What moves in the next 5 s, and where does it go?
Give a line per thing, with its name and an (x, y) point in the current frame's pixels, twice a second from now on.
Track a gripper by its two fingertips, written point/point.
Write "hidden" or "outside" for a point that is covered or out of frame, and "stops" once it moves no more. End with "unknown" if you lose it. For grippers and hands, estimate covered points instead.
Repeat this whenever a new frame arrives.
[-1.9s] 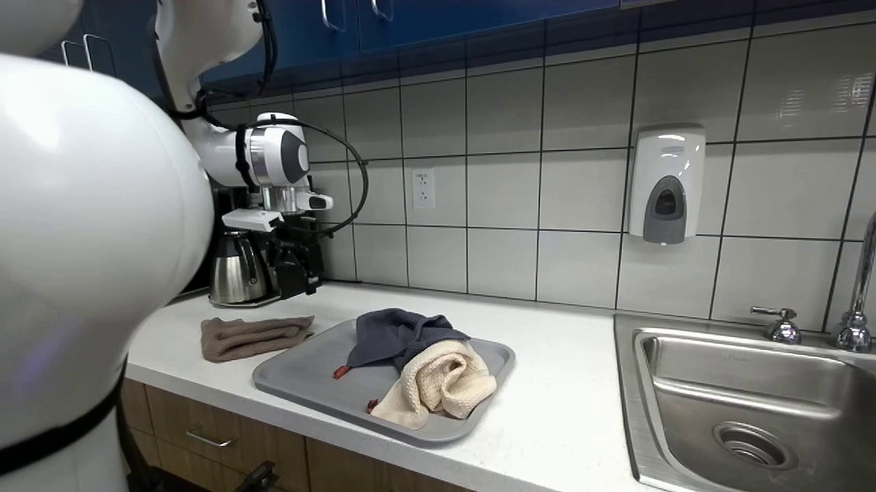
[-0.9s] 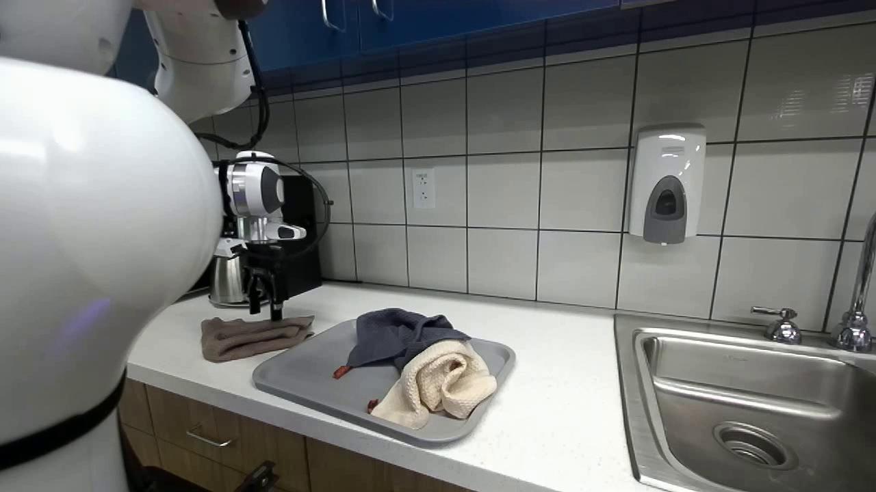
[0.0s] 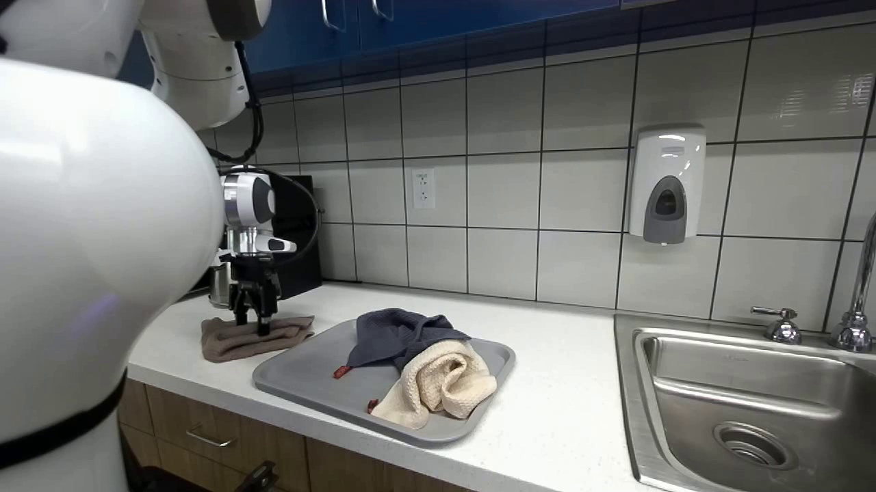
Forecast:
brown towel: (252, 338) (252, 338) (253, 339) (254, 336) (256, 324) (259, 310) (263, 297) (267, 287) (275, 279) (287, 276) (307, 269)
gripper: (265, 333)/(242, 330) (264, 342)/(242, 339) (261, 344)/(245, 341) (253, 340)/(250, 339) (248, 325)/(247, 324) (248, 304)/(246, 303) (255, 285)/(253, 285) (259, 271)/(258, 271) (270, 255)/(268, 255) (281, 253)/(279, 253) (302, 244)/(301, 244)

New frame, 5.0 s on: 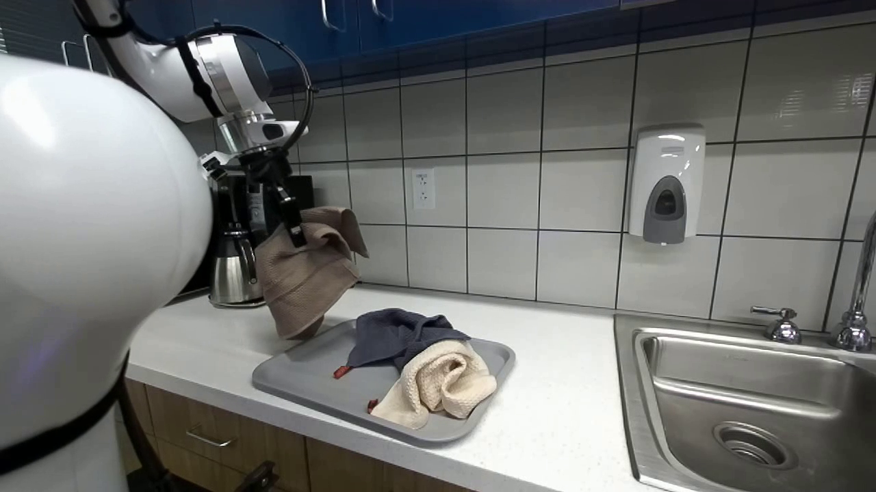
brown towel: (307, 269) (322, 264) (329, 266) (334, 294) (330, 316) (330, 329) (332, 333) (329, 338) (325, 344) stops
gripper: (302, 244)/(301, 244) (317, 236)/(317, 236) (325, 237)/(324, 237) (329, 266)/(329, 266) (328, 285)/(327, 285) (333, 303)/(332, 302) (338, 314)/(337, 313) (328, 311)/(322, 304) (325, 298)/(312, 286) (321, 280)/(303, 270) (312, 289)/(286, 276)

